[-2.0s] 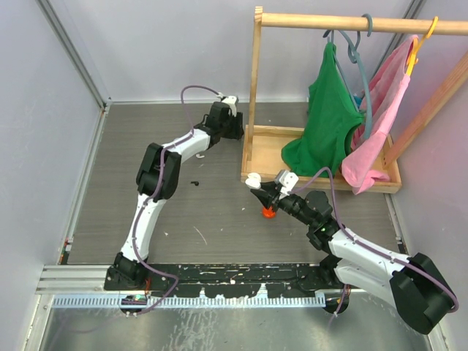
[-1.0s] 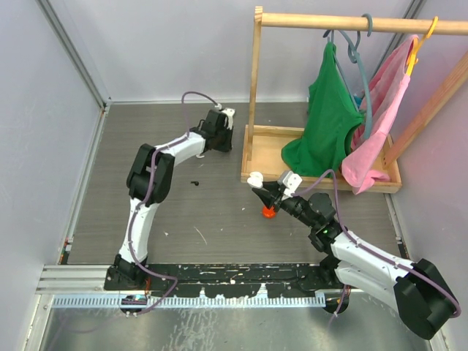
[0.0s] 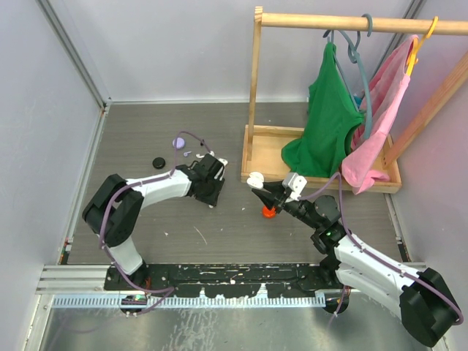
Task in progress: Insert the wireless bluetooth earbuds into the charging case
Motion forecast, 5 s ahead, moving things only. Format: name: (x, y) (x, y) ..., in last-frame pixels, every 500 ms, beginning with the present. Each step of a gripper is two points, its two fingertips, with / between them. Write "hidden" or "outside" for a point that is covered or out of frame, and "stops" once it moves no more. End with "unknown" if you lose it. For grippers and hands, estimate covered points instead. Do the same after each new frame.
robot's left gripper: (210, 201)/(215, 204) (197, 203)/(207, 206) (198, 198)/(210, 201) (208, 198)/(217, 205) (210, 200)/(215, 206) (210, 203)/(213, 207) (210, 199)/(213, 201) (210, 182)/(214, 183) (221, 173)/(224, 173) (235, 175)/(238, 175) (240, 174)/(243, 175)

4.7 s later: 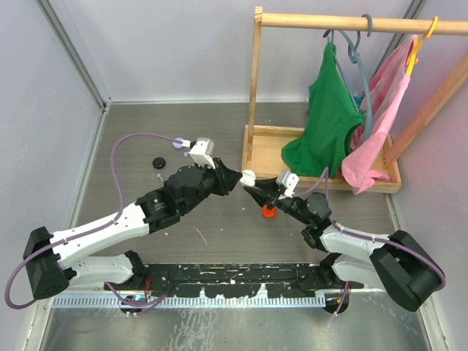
robot's left gripper: (237, 173)/(241, 173) (241, 175)/(245, 175) (243, 178)/(247, 179) (240, 177)/(250, 180) (225, 174)/(241, 177) (200, 160)/(216, 160) (190, 157)/(200, 154) (191, 156)/(199, 152) (195, 155)/(200, 152) (194, 159)/(197, 158) (197, 158)/(200, 159)

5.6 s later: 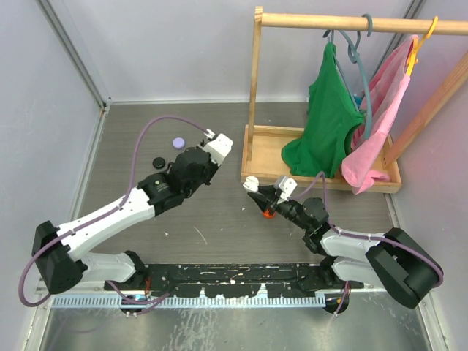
white charging case: (251, 184) (250, 183) (250, 183) (249, 182) (249, 183) (249, 183) (249, 183) (249, 183) (249, 182) (245, 185) (241, 190)
robot's left gripper: (211, 160)/(214, 162) (232, 175)/(234, 179) (249, 180)/(250, 184) (254, 180)/(254, 184) (253, 180)/(253, 184) (252, 181)/(252, 185) (252, 182)/(253, 188) (252, 183)/(254, 194) (240, 176)/(247, 192) (223, 164)/(235, 182) (233, 177)/(241, 189)
robot's right gripper: (249, 192)/(253, 187) (248, 191)/(252, 186) (247, 192)/(250, 186) (246, 192)/(250, 187) (246, 193)/(250, 187) (246, 192)/(250, 187) (246, 192)/(250, 187) (246, 192)/(250, 187) (246, 192)/(250, 186) (243, 196)/(246, 190) (238, 198)/(241, 192)

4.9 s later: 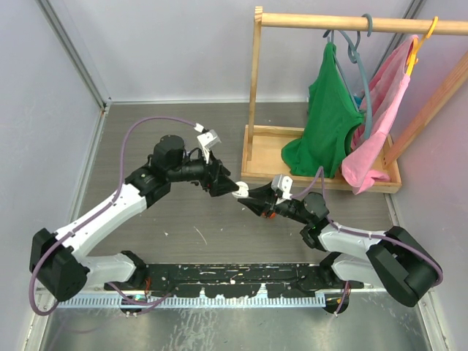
white charging case: (241, 189) (240, 193) (238, 192) (244, 200) (251, 210) (253, 213) stops
robot's left gripper: (231, 175)/(239, 187) (242, 184)/(246, 192) (234, 178)/(240, 188) (187, 170)/(207, 174) (163, 173)/(186, 173) (154, 175)/(179, 170) (149, 169)/(172, 162) (150, 156)/(172, 160) (153, 157)/(169, 161) (156, 160)/(167, 162) (157, 168)/(167, 167)
robot's right gripper: (238, 198)/(241, 192) (237, 198)/(239, 191) (236, 197)/(239, 192) (244, 205)/(249, 203) (251, 218)/(256, 217) (251, 216)/(265, 212) (253, 201)/(273, 191) (256, 198)/(276, 189) (255, 199)/(275, 189) stops

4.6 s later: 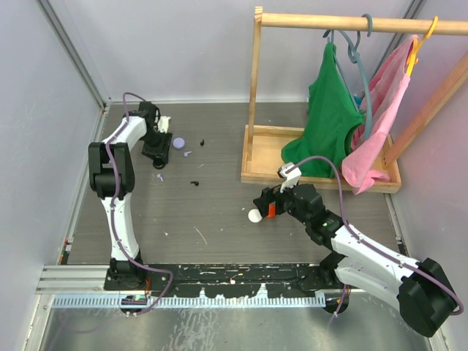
black charging case: (159, 162) (163, 165) (176, 170) (202, 177) (222, 180) (230, 180) (232, 181) (232, 182) (231, 185) stops
robot's left gripper: (157, 160)/(167, 162) (157, 169)/(168, 168) (169, 169)/(178, 164) (200, 177)/(209, 171) (215, 174)/(225, 170) (222, 173)/(232, 170) (225, 173)/(235, 170) (225, 174)/(236, 171) (215, 167)/(234, 171) (215, 171)/(229, 185) (223, 180)/(232, 195)
robot's right gripper: (255, 201)/(275, 191) (253, 202)/(273, 191) (244, 201)/(262, 189) (235, 196)/(250, 184) (229, 191)/(240, 180) (226, 187)/(234, 178) (226, 184)/(232, 177) (227, 184)/(230, 179) (225, 190)/(227, 184) (227, 192)/(229, 186) (229, 196)/(230, 189)

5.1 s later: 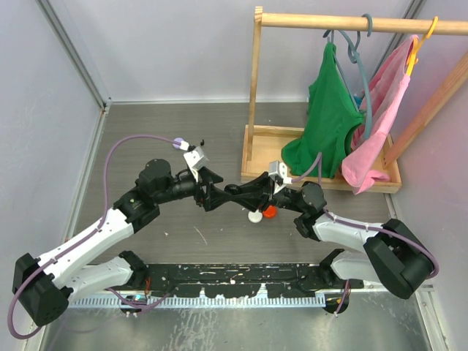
black charging case: (233, 189) (233, 189) (232, 192) (239, 189) (244, 188) stops
robot's left gripper: (223, 179)/(232, 195) (220, 177)/(230, 191) (216, 172)/(228, 184) (205, 172)/(221, 179) (193, 176)/(211, 179) (191, 173)/(209, 173) (194, 183)/(209, 181) (192, 190)/(206, 187) (191, 182)/(204, 183) (194, 181)/(204, 182) (194, 185)/(202, 186)
robot's right gripper: (229, 197)/(230, 190) (230, 198)/(230, 191) (230, 201)/(230, 194) (236, 201)/(238, 194) (241, 195)/(245, 189) stops

